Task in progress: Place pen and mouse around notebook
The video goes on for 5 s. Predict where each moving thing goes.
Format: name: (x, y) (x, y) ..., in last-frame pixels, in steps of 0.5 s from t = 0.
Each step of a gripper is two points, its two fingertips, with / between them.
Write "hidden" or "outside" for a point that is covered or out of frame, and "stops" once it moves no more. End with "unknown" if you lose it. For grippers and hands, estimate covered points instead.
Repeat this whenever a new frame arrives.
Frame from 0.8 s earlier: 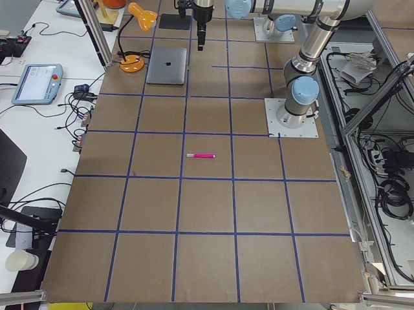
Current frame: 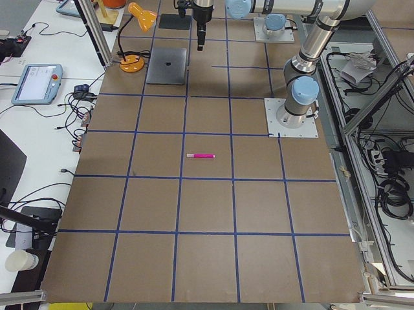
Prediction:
pink pen: (201, 156) (201, 156) (201, 156) (201, 156) (201, 156) (201, 156) (201, 154) (201, 152) (202, 150) (199, 127) (196, 94)
white computer mouse: hidden hidden hidden hidden hidden (206, 7) (199, 10) (188, 15) (177, 19) (174, 21) (174, 21)
right gripper: (201, 50)/(201, 45) (198, 64)/(198, 59) (196, 78)/(196, 72) (195, 99)/(196, 92) (197, 126)/(197, 119) (198, 154)/(199, 146) (200, 159)/(200, 152) (201, 156)/(201, 150) (202, 153)/(202, 149) (201, 129)/(199, 126) (198, 95)/(195, 94)
left gripper: outside outside outside outside outside (207, 10)/(207, 5) (199, 13)/(199, 8) (188, 17)/(188, 12) (177, 22)/(177, 17) (173, 17)/(173, 12) (173, 8)/(173, 4)

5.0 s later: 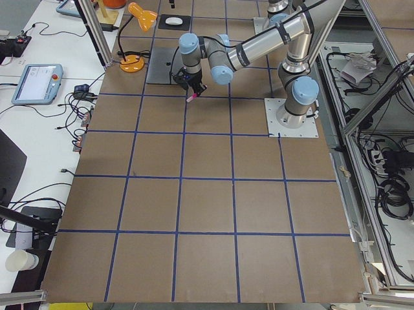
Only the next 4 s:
pink pen: (195, 95) (200, 71) (204, 64) (207, 66) stops
right gripper: (198, 96)/(195, 94) (202, 72)/(198, 71) (206, 63)/(201, 63) (211, 65)/(204, 64) (211, 59)/(204, 57) (208, 50)/(202, 47) (204, 50)/(201, 46) (200, 49)/(200, 44) (199, 48)/(199, 44)

